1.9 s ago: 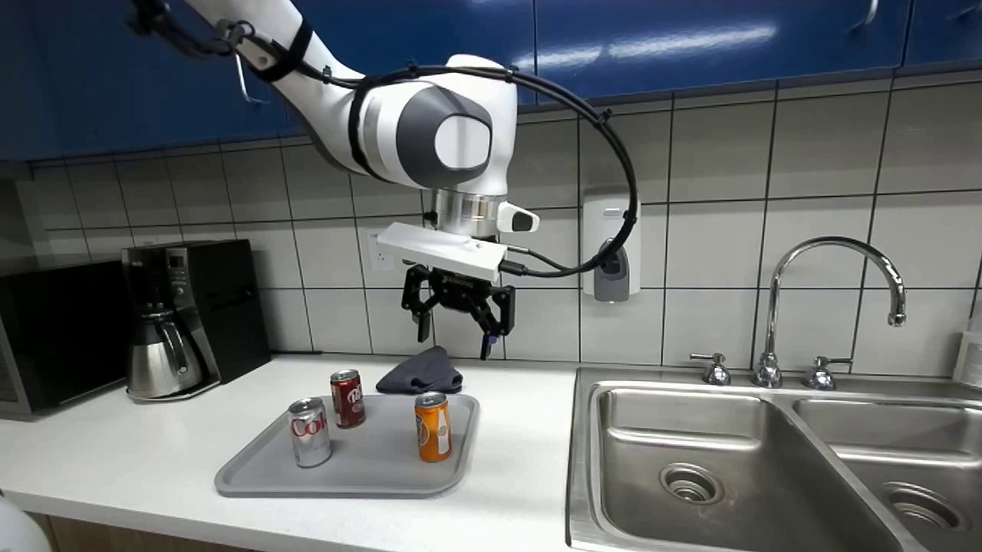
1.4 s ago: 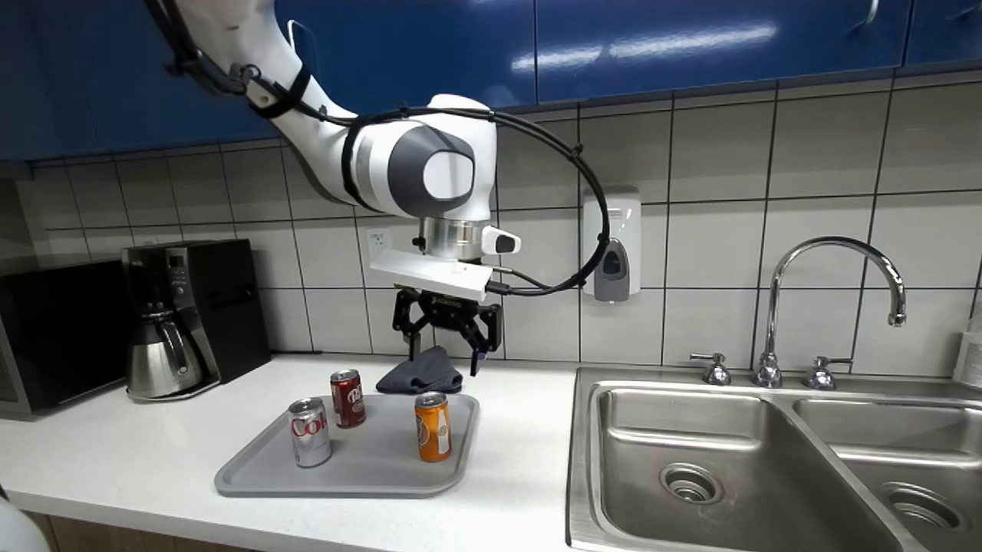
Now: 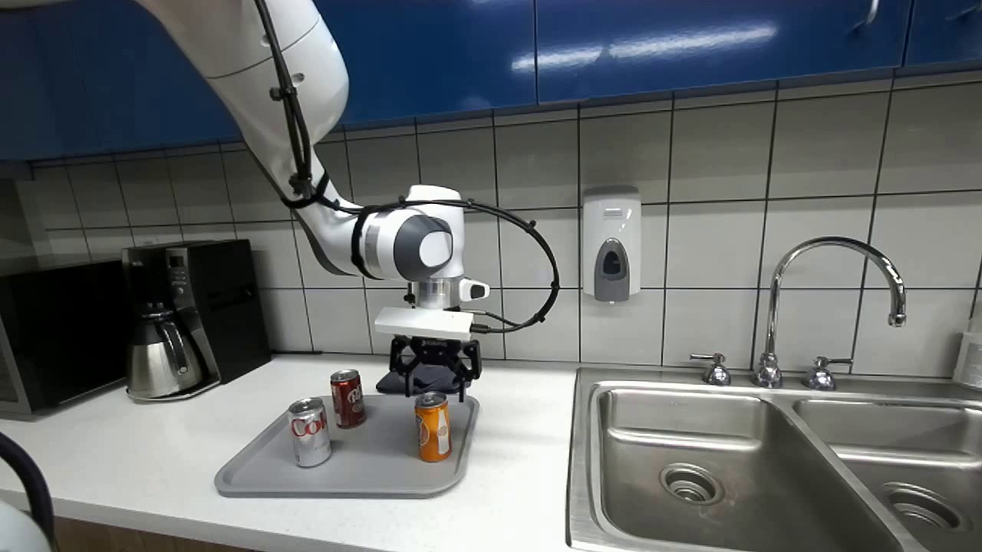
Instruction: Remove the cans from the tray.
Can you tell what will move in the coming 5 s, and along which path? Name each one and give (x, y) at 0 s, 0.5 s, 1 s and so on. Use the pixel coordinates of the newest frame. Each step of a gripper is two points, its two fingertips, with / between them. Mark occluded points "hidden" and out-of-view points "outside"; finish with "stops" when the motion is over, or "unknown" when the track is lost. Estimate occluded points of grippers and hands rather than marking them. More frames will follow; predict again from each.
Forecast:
orange soda can: (433, 428) (433, 428) (433, 428) (432, 428) (430, 427) (439, 420) (468, 401) (483, 417) (497, 433) (505, 443) (505, 447)
gripper: (461, 400)/(412, 397) (463, 411)/(414, 410) (457, 417)/(408, 416) (454, 423)/(405, 423) (448, 429)/(414, 429) (453, 423)/(420, 422) (489, 401)/(455, 399) (525, 412)/(490, 409) (525, 440)/(490, 435) (523, 448)/(488, 442) (532, 438)/(481, 429)

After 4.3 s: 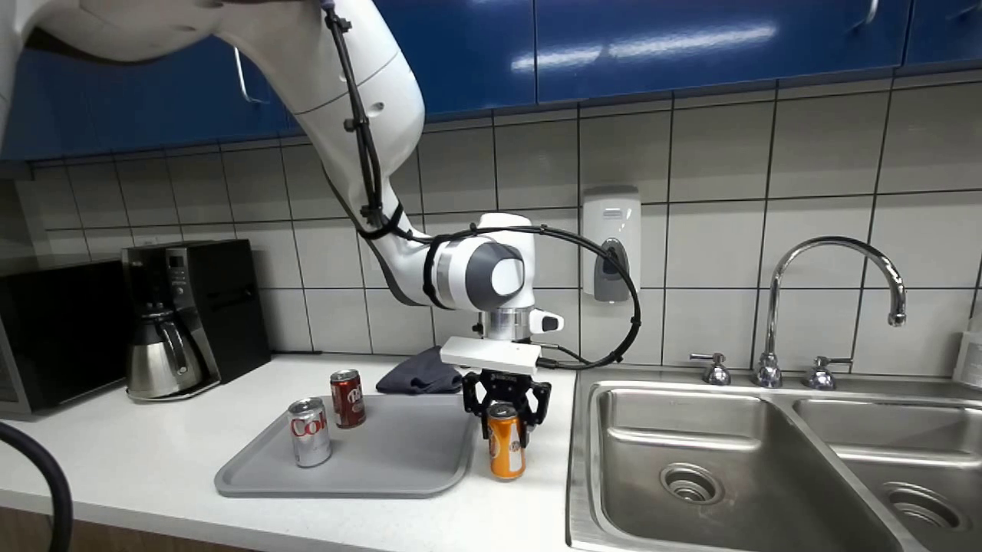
gripper: (524, 446)/(489, 440) (527, 447)/(483, 439) (533, 421)/(482, 413) (525, 394)/(475, 387) (488, 387)/(438, 383) (446, 388)/(397, 386) (427, 390)/(377, 388) (427, 390)/(377, 388) (423, 389)/(374, 388) (388, 386)/(340, 385) (348, 383)/(298, 383)

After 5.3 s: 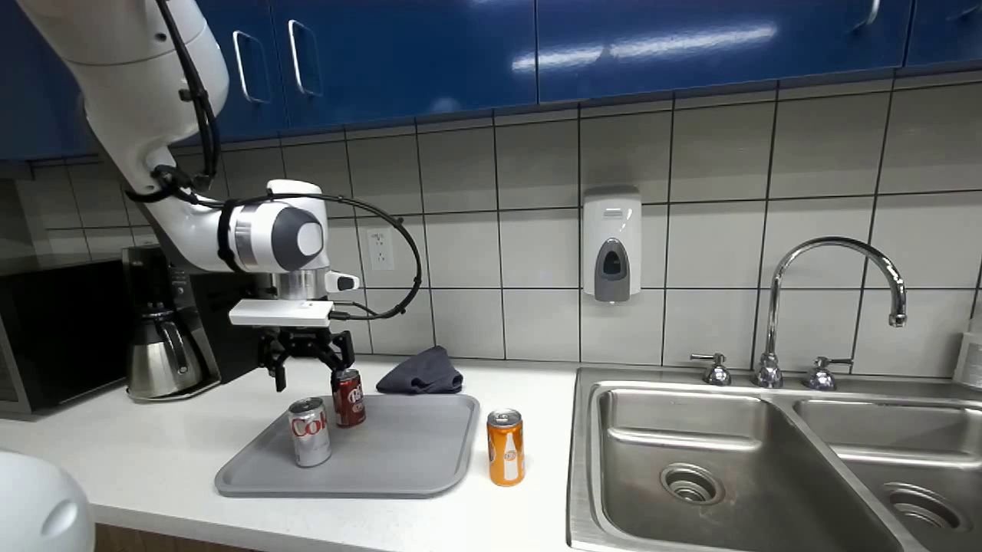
silver Diet Coke can: (310, 432) (310, 432) (310, 432) (310, 432) (310, 432) (310, 432) (309, 432) (307, 432) (301, 426) (269, 402) (239, 393)
gripper: (336, 389)/(284, 390) (328, 398)/(275, 400) (327, 403)/(273, 408) (330, 407)/(276, 412) (331, 417)/(278, 423) (333, 420)/(280, 427) (333, 422)/(280, 429) (326, 428)/(291, 432) (322, 421)/(288, 427) (293, 395)/(258, 402) (257, 385)/(221, 393)

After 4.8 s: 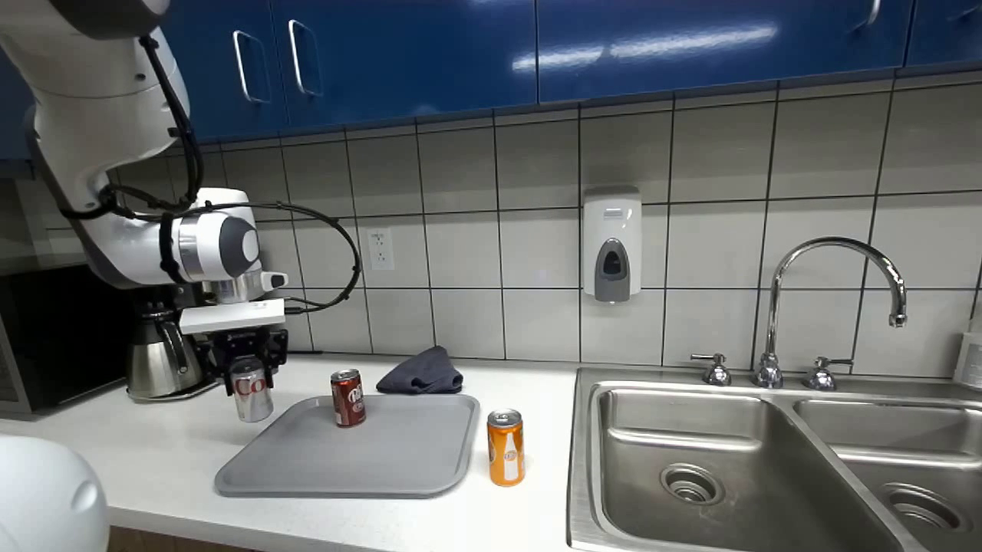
silver Diet Coke can: (250, 389) (224, 398) (222, 411) (221, 421) stops
gripper: (270, 385)/(235, 392) (244, 393)/(207, 401) (239, 407)/(203, 418) (241, 410)/(205, 422) (245, 410)/(206, 422) (254, 396)/(202, 414) (256, 377)/(204, 393) (279, 353)/(230, 366) (325, 347)/(279, 359) (349, 347)/(303, 357) (355, 356)/(310, 365)

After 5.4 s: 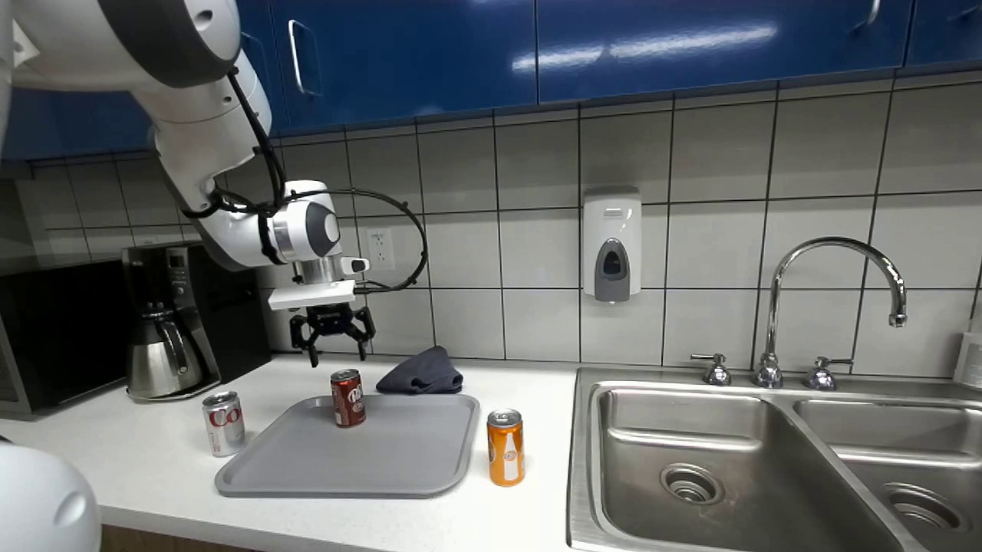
dark red Dr Pepper can: (347, 399) (347, 399) (347, 399) (347, 398) (348, 397) (340, 392) (323, 370) (299, 359) (278, 361) (264, 372) (256, 384)
gripper: (363, 359)/(318, 366) (368, 373)/(324, 380) (370, 381)/(326, 388) (371, 390)/(327, 397) (367, 396)/(333, 401) (361, 395)/(331, 399) (340, 368)/(311, 371) (316, 357)/(287, 361) (294, 358)/(263, 363) (281, 368)/(250, 373) (275, 385)/(243, 391)

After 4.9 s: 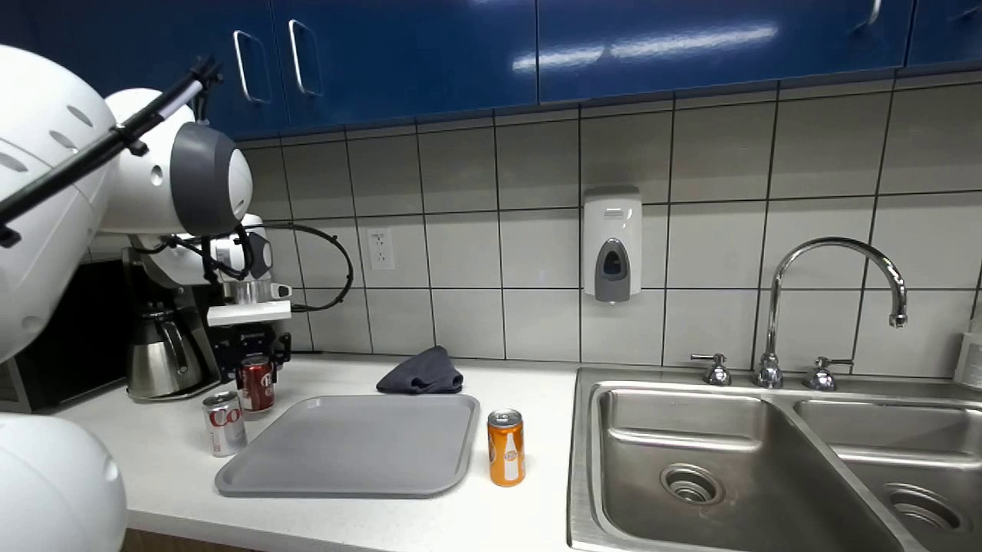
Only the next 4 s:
gripper: (275, 381)/(244, 387) (275, 387)/(244, 393) (278, 390)/(247, 397) (284, 384)/(243, 393) (286, 362)/(242, 373) (291, 348)/(246, 355) (317, 352)/(271, 359) (346, 366)/(298, 372) (362, 380)/(310, 385)

